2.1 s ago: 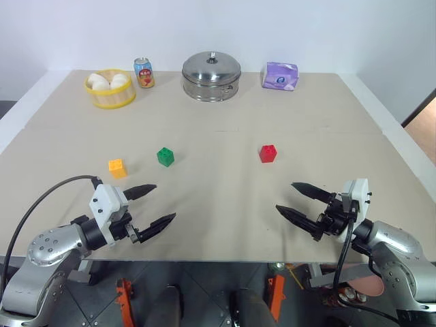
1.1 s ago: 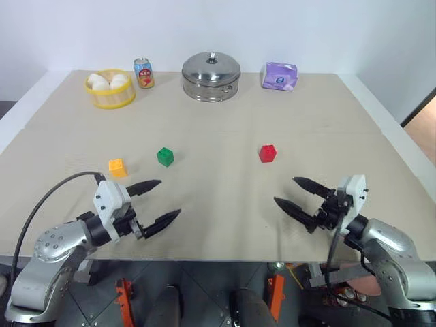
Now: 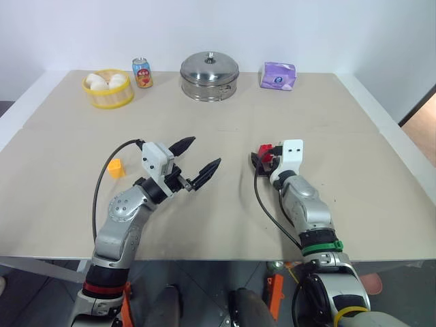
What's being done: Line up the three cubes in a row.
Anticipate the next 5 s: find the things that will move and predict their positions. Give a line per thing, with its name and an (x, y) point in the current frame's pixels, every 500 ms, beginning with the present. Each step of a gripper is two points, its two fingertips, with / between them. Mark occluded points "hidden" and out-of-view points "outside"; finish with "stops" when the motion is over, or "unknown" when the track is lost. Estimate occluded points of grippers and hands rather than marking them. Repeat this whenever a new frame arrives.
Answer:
red cube: (266, 153) (253, 170) (236, 191) (233, 200) stops
green cube: hidden hidden (163, 157) (163, 157) (163, 157) (163, 157) (163, 157) (170, 167) (183, 184) (194, 199) (200, 204)
left gripper: (196, 138)/(221, 159) (186, 156)/(206, 182) (175, 179)/(188, 212) (168, 185)/(181, 219) (153, 158)/(175, 181) (143, 152)/(166, 166) (150, 147)/(176, 164) (167, 158)/(186, 175) (188, 178)/(196, 193) (204, 195)/(206, 210) (209, 200)/(211, 214)
right gripper: (281, 148)/(251, 153) (258, 165)/(241, 173) (233, 185)/(228, 200) (230, 193)/(227, 210) (219, 182)/(225, 211) (204, 153)/(204, 182) (209, 136)/(201, 163) (217, 141)/(210, 168) (228, 155)/(223, 184) (236, 166)/(236, 197) (238, 167)/(237, 198)

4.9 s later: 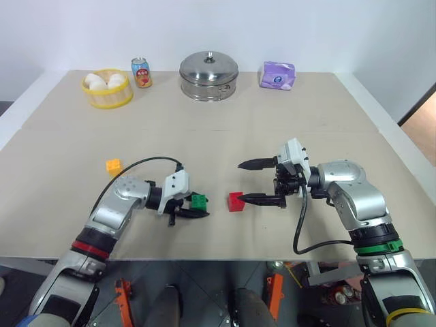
yellow cube: (115, 168) (115, 168) (115, 168) (115, 168) hidden (117, 167) (117, 167) (122, 165) (144, 180) (172, 207) (174, 206)
left gripper: (208, 200)/(210, 214) (212, 202)/(213, 217) (213, 202)/(214, 217) (213, 196)/(214, 223) (178, 145)/(190, 173) (92, 149)/(129, 148) (102, 166)/(136, 164) (112, 164)/(132, 164) (140, 178)/(152, 183) (176, 202)/(178, 218) (177, 201)/(179, 217)
right gripper: (238, 166)/(236, 198) (240, 168)/(238, 200) (241, 166)/(239, 198) (242, 166)/(240, 198) (236, 149)/(238, 185) (210, 138)/(206, 168) (209, 138)/(206, 168) (211, 136)/(207, 167) (224, 143)/(222, 175) (241, 155)/(241, 189) (245, 154)/(244, 188)

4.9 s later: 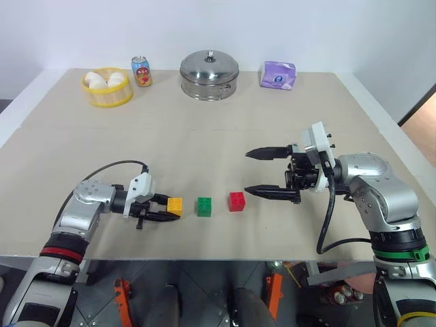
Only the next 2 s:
yellow cube: (175, 206) (168, 204) (165, 206) stops
left gripper: (178, 201)/(181, 217) (173, 199)/(174, 214) (171, 196)/(171, 221) (173, 196)/(172, 224) (155, 143)/(168, 164)
right gripper: (245, 155)/(244, 189) (245, 153)/(244, 188) (245, 153)/(243, 188) (244, 154)/(243, 188) (261, 138)/(252, 166)

